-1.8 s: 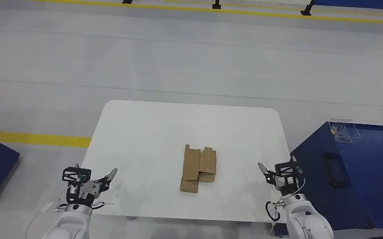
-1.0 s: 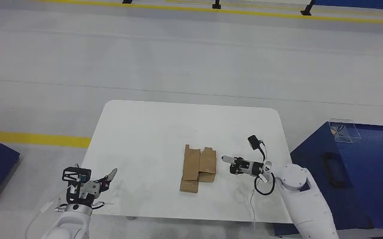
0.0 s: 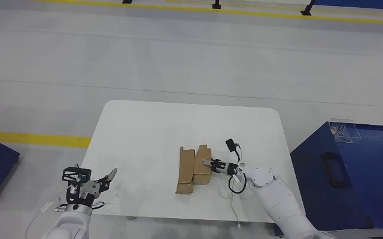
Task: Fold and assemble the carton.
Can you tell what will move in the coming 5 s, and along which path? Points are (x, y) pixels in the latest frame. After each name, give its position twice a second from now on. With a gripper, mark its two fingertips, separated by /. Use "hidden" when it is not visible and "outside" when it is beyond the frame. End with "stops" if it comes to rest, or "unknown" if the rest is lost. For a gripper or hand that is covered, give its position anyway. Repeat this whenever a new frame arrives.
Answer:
brown cardboard carton: (193, 168) (190, 148) (194, 140) (214, 153) (229, 160) (210, 140) (208, 145) (226, 147) (248, 139) (271, 132) (249, 143)
robot's right gripper: (202, 161)/(202, 162) (205, 141)/(205, 140) (213, 138)/(213, 138) (224, 139)/(223, 139) (230, 150)/(230, 151) (196, 152)/(196, 152) (214, 137)/(213, 138) (231, 155)/(231, 155) (231, 159)/(231, 158) (265, 141)/(265, 141) (249, 164)/(249, 163)

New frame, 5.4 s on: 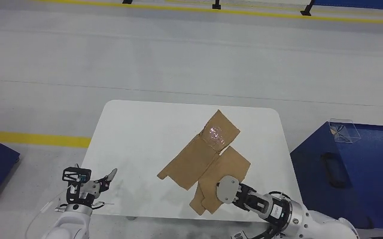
brown cardboard carton: (208, 163) (239, 159) (249, 155) (202, 162) (197, 163) (191, 174) (188, 180) (187, 184) (192, 173) (197, 163) (197, 161)
robot's left gripper: (79, 165)/(118, 170) (79, 165)/(118, 170) (79, 165)/(118, 170) (79, 165)/(118, 170) (79, 165)/(118, 170) (140, 167)/(142, 160) (176, 184)/(174, 172) (181, 180)/(181, 180) (173, 153)/(173, 153) (189, 153)/(189, 153) (183, 150)/(183, 150)
robot's right gripper: (216, 184)/(216, 184) (232, 175)/(232, 175) (271, 164)/(272, 163) (214, 166)/(213, 165) (213, 165)/(213, 164) (204, 168)/(204, 168) (200, 177)/(200, 177) (200, 177)/(199, 178) (230, 165)/(212, 157) (215, 177)/(209, 157) (199, 171)/(198, 167)

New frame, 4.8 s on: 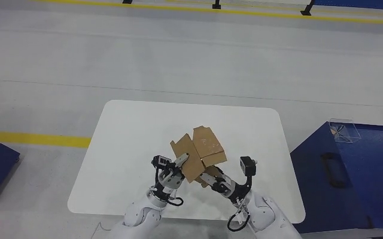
brown cardboard carton: (200, 157) (192, 169) (183, 181) (178, 189) (188, 183) (194, 168) (193, 171) (190, 178) (189, 183) (188, 186) (186, 187)
robot's left gripper: (189, 153)/(188, 153) (174, 145)/(162, 142) (137, 130)/(103, 125) (176, 146)/(163, 136) (180, 160)/(169, 147) (169, 153)/(150, 139) (157, 157)/(162, 161) (154, 166)/(172, 172) (162, 176)/(181, 180) (167, 177)/(180, 179) (163, 181)/(182, 184)
robot's right gripper: (202, 176)/(201, 162) (199, 169)/(199, 168) (197, 186)/(197, 185) (194, 197)/(194, 197) (198, 189)/(198, 189) (202, 182)/(202, 182) (207, 170)/(207, 170) (200, 182)/(200, 182) (197, 187)/(197, 187) (196, 189)/(196, 188) (197, 190)/(197, 190)

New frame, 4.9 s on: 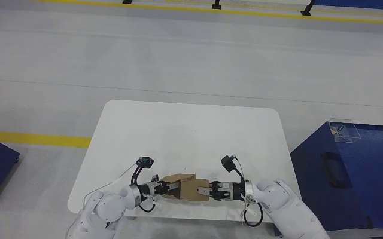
brown cardboard carton: (186, 187) (186, 187) (182, 176) (185, 175) (186, 173) (186, 171) (184, 167) (182, 163) (183, 166) (188, 174) (189, 175)
robot's left gripper: (161, 180)/(181, 184) (175, 182)/(183, 183) (180, 174)/(180, 174) (186, 176)/(187, 176) (198, 183)/(198, 183) (196, 178)/(196, 178) (193, 173)/(193, 172) (192, 168)/(192, 168) (190, 168)/(190, 168) (193, 177)/(194, 177) (199, 183)/(199, 183)
robot's right gripper: (197, 190)/(197, 190) (197, 191)/(197, 191) (204, 189)/(205, 172) (211, 174)/(218, 153) (215, 163)/(231, 147) (202, 182)/(218, 164) (203, 174)/(218, 157) (199, 176)/(214, 156) (209, 164)/(225, 147) (201, 164)/(218, 146) (197, 160)/(215, 144)

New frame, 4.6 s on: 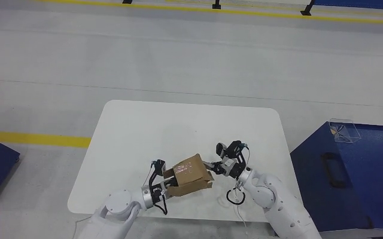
brown cardboard carton: (189, 176) (190, 174) (191, 173) (191, 171) (188, 164) (185, 161) (184, 162) (186, 164) (185, 164) (183, 164) (182, 164)
robot's left gripper: (195, 179)/(195, 179) (199, 182)/(199, 182) (198, 176)/(198, 176) (199, 175)/(199, 175) (196, 168)/(196, 168) (193, 160)/(192, 160) (195, 165)/(195, 165) (194, 165)/(194, 165) (193, 165)/(193, 165) stops
robot's right gripper: (200, 164)/(217, 146) (199, 159)/(215, 143) (204, 162)/(218, 145) (198, 164)/(212, 147) (204, 158)/(218, 142) (208, 163)/(222, 146) (199, 167)/(213, 149) (204, 151)/(224, 134) (194, 151)/(218, 132) (187, 159)/(210, 138) (206, 155)/(226, 144)

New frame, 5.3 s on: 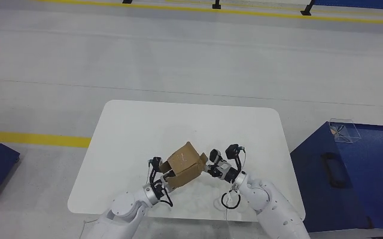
brown cardboard carton: (183, 166) (184, 167) (184, 167) (184, 168) (184, 168) (184, 168) (183, 169) (183, 169) (183, 170) (186, 175) (190, 181)
robot's left gripper: (193, 167)/(193, 167) (194, 170)/(194, 169) (195, 169)/(195, 169) (197, 170)/(197, 169) (197, 170)/(197, 170) (196, 170)/(195, 170) (195, 170)/(195, 170) (195, 171)/(194, 170) (194, 170)/(194, 170) (195, 169)/(195, 169) (197, 188)/(196, 188)
robot's right gripper: (197, 165)/(211, 153) (198, 162)/(210, 149) (194, 164)/(208, 149) (195, 162)/(209, 147) (196, 158)/(210, 145) (195, 161)/(208, 148) (194, 163)/(208, 151) (195, 163)/(208, 151) (207, 152)/(216, 142) (229, 140)/(234, 133) (239, 132)/(242, 133)

